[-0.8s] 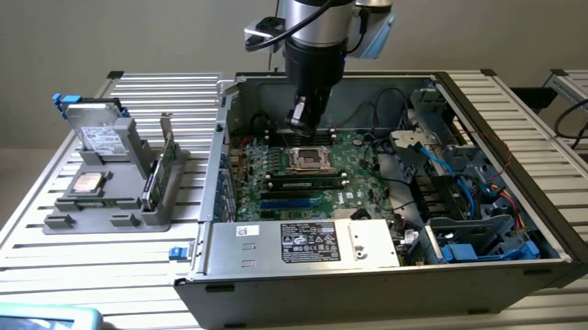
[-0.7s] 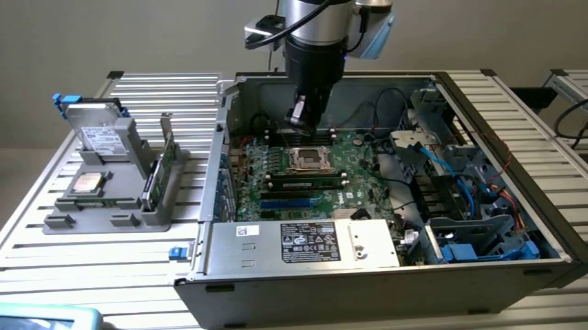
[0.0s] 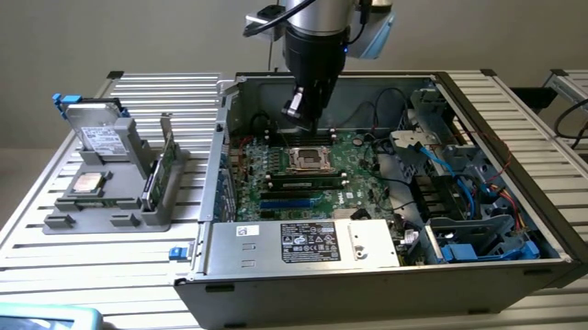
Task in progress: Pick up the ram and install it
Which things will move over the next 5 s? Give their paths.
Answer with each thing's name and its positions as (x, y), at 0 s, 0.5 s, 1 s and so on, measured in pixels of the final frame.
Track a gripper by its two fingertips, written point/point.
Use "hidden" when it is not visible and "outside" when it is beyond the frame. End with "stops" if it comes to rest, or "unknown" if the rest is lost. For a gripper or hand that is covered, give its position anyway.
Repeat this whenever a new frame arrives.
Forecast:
gripper: (308, 135)/(308, 135) (309, 131)/(309, 132) (310, 128)/(309, 128) (310, 125)/(310, 125) (311, 122)/(311, 122) (312, 119)/(311, 119) stops

